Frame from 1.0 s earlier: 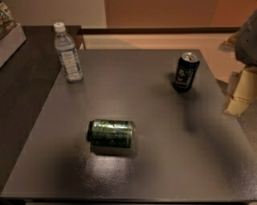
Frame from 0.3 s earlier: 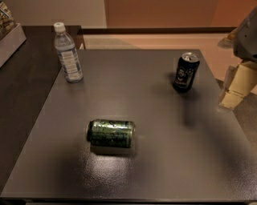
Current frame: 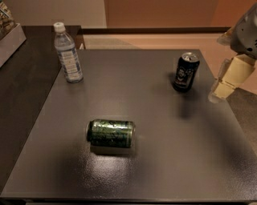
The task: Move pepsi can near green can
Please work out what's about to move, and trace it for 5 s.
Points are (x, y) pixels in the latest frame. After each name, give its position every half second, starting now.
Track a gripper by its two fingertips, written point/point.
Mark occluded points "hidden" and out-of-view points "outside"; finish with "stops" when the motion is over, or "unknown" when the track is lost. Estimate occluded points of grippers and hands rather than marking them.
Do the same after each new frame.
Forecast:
dark blue Pepsi can: (186, 72) (186, 72) (186, 72) (186, 72) (186, 72) (185, 73) (185, 73) (175, 74) (165, 76) (154, 83) (146, 89)
robot gripper: (213, 100)/(218, 41) (201, 88)/(213, 37) (190, 81)/(206, 37) (184, 81)/(200, 43) (179, 83)/(195, 48) (179, 81)/(188, 58) (180, 76)/(186, 61) (171, 79)/(176, 61) (162, 81)/(167, 60) (152, 88)/(156, 65) (145, 94)/(147, 70)

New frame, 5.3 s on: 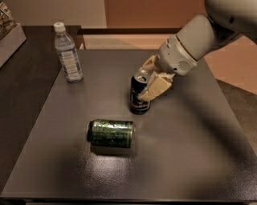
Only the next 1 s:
dark blue Pepsi can: (141, 92) (138, 95) (136, 97)
robot gripper: (140, 98)/(142, 72) (137, 101)/(138, 75) (136, 104)/(136, 76)

